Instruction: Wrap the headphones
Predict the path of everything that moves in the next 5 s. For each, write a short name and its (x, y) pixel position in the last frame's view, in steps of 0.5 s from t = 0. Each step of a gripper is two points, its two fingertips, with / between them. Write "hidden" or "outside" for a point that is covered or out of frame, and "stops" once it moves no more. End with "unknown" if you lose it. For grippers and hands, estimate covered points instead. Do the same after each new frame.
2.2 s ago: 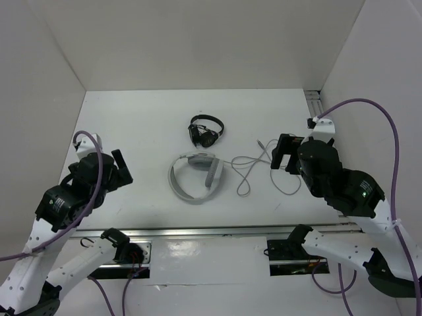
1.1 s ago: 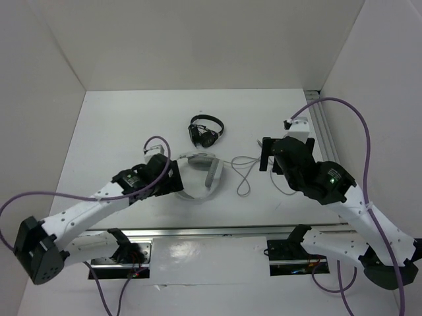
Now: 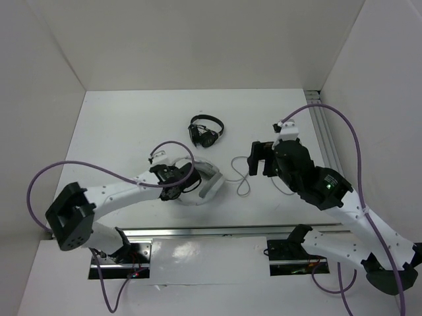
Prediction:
white headphones with grey cable: (198, 180) (186, 138) (167, 116) (164, 114) (190, 146) (205, 173) (199, 183) (195, 183) (195, 181) (199, 180) (200, 179)
robot's left gripper: (167, 191)/(168, 190) (137, 123)/(139, 123) (122, 115)/(124, 115) (119, 117)/(121, 117) (142, 131)/(144, 131) (183, 150)/(184, 151) (181, 153)/(182, 154) (172, 156)/(174, 157) (171, 153)/(172, 154) (173, 148)/(175, 150) (175, 148)/(177, 149)
robot's right gripper: (249, 159)/(274, 156) (230, 167)/(247, 153) (207, 156)/(220, 143) (213, 154)/(213, 154) (229, 135)/(229, 135) (231, 154)/(231, 154) (225, 153)/(228, 151) (215, 153)/(216, 152) (216, 152)/(216, 152) (220, 153)/(220, 153) (229, 146)/(229, 146)

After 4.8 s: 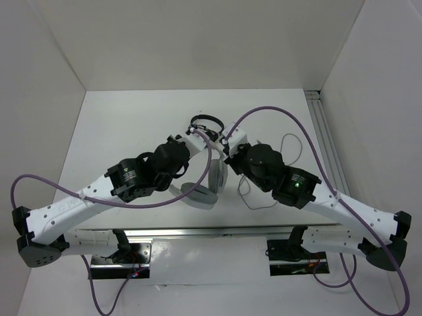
white headphones with grey cable: (198, 178) (201, 181) (199, 190) (200, 179) (200, 165) (198, 157) (197, 151) (196, 147) (201, 121) (204, 110) (203, 104)
robot's left gripper: (173, 147)/(175, 148) (178, 152)/(179, 153) (182, 160)/(183, 161) (172, 152)/(174, 153) (170, 142)/(172, 143) (163, 142)/(164, 143) (158, 141)/(160, 141) (159, 139)/(161, 139) (163, 127)/(165, 126) (169, 117)/(170, 116) (163, 111)/(165, 110)
robot's right gripper: (227, 148)/(227, 148) (227, 147)/(227, 147) (214, 147)/(224, 138) (215, 150)/(229, 140) (236, 137)/(254, 133) (245, 137)/(265, 132) (218, 156)/(231, 142) (218, 150)/(218, 150) (205, 162)/(205, 162) (193, 174)/(193, 174) (181, 187)/(181, 181)

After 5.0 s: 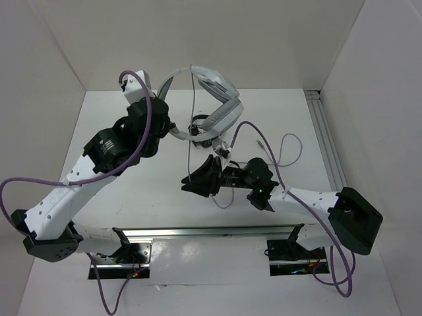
white headphones with grey cable: (203, 104) (184, 93) (172, 89) (176, 106) (182, 140) (188, 161) (190, 168) (181, 165) (181, 163) (184, 155) (183, 169)
robot's left gripper: (163, 111)/(165, 110) (142, 101)/(144, 100) (135, 101)/(137, 100) (137, 111)/(139, 110) (151, 137)/(153, 137) (157, 149)/(159, 149) (163, 157)/(164, 158) (152, 148)/(153, 149) (149, 147)/(151, 148) (150, 141)/(151, 141) (152, 155)/(154, 156)
robot's right gripper: (181, 187)/(181, 181) (176, 204)/(174, 195) (175, 201)/(175, 201) (174, 195)/(174, 195) (186, 154)/(186, 154) (209, 137)/(209, 137) (218, 125)/(218, 125) (195, 134)/(195, 134) (182, 157)/(186, 151) (185, 166)/(185, 166) (216, 131)/(216, 131)

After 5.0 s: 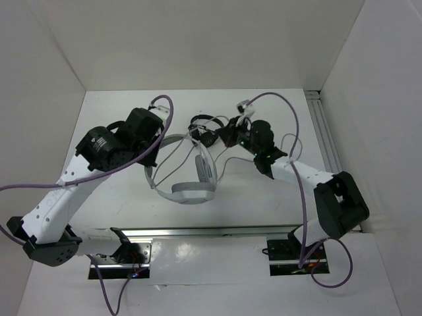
white headphones with grey cable: (183, 170) (193, 151) (204, 126) (202, 72) (176, 102) (161, 105) (175, 136) (177, 162) (188, 174) (188, 167) (191, 158)
robot's left gripper: (152, 155)/(154, 156) (161, 156)/(162, 156) (166, 123)/(168, 123) (161, 72)/(163, 72) (140, 106)/(141, 105) (129, 118)/(130, 118) (142, 137)/(144, 137) (146, 156)/(147, 156) (155, 163)/(156, 164) (160, 151)/(162, 152) (163, 141)/(165, 142)
robot's right gripper: (216, 130)/(216, 130) (232, 114)/(232, 114) (184, 151)/(184, 150) (169, 196)/(169, 196) (157, 196)/(157, 196) (158, 209)/(158, 209) (171, 181)/(171, 181) (201, 149)/(201, 149) (222, 121)/(222, 121) (215, 112)/(216, 111) (187, 141)/(190, 137)

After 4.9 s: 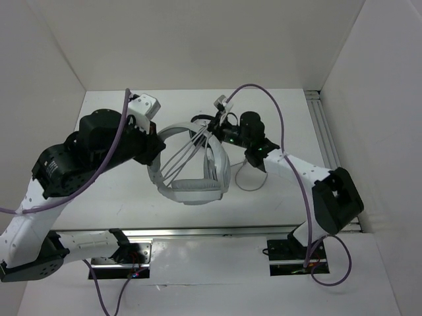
white headphones with grey cable: (191, 164) (191, 119) (187, 97) (179, 131) (183, 167) (183, 163) (175, 118) (174, 124) (186, 157) (203, 179) (207, 190)
robot's left gripper: (163, 143)/(165, 144) (154, 114)/(156, 114) (145, 93)/(147, 93) (142, 133)/(144, 133) (150, 159)/(152, 159) (153, 164)/(155, 164) (139, 127)/(141, 126) (142, 135)/(144, 134) (157, 156)/(158, 156) (175, 173)/(176, 173) (178, 182)/(180, 182)
robot's right gripper: (192, 137)/(195, 133) (169, 181)/(170, 179) (159, 212)/(159, 212) (172, 195)/(172, 195) (217, 128)/(217, 128) (229, 82)/(229, 82) (183, 144)/(183, 144) (177, 155)/(177, 155) (201, 124)/(201, 124) (220, 97)/(220, 97) (235, 82)/(235, 82)

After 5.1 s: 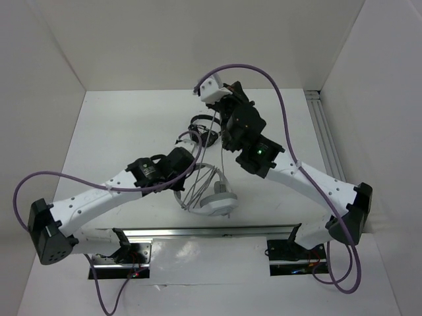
white headphones with grey cable: (207, 191) (198, 174) (197, 158) (203, 127) (189, 80) (174, 113) (186, 161) (194, 165) (194, 162) (183, 170) (185, 167)
robot's left gripper: (179, 182)/(180, 182) (167, 164)/(169, 164) (166, 146)/(167, 146) (172, 121)/(173, 121) (151, 81)/(153, 81) (141, 111)/(142, 111) (153, 156)/(154, 156) (169, 163)/(171, 163) (161, 150)/(163, 150) (151, 152)/(153, 153) (157, 143)/(158, 144)
robot's right gripper: (238, 81)/(238, 81) (248, 84)/(248, 84) (218, 111)/(218, 111) (180, 155)/(181, 153) (170, 190)/(170, 190) (155, 208)/(155, 208) (195, 152)/(195, 152) (230, 126)/(230, 126) (219, 113)/(219, 113) (192, 134)/(193, 132) (183, 137)/(185, 134)

